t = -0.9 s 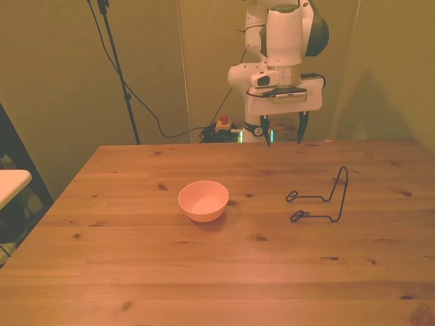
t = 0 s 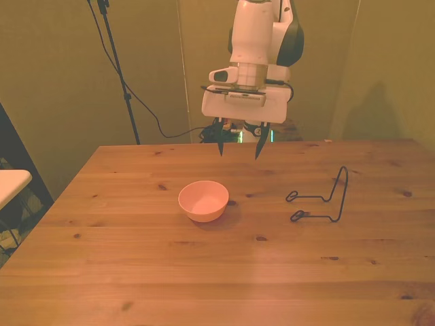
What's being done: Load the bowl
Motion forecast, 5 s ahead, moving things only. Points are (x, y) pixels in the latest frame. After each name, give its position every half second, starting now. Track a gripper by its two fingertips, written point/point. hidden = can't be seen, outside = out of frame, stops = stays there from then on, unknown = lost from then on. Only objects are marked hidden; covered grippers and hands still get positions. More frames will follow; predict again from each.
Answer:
pink bowl: (203, 201) (203, 201) (203, 201) (203, 201) (200, 200) (210, 198) (255, 177) (299, 171) (315, 173) (324, 182) (322, 190)
gripper: (223, 152)/(254, 156) (212, 185)/(243, 190) (210, 201)/(240, 206) (208, 201)/(237, 206) (218, 203)/(225, 205) (227, 201)/(227, 201) (274, 178)/(274, 178) (316, 163)/(316, 163) (336, 158)/(336, 158) (340, 167)/(340, 167) (337, 175)/(337, 175)

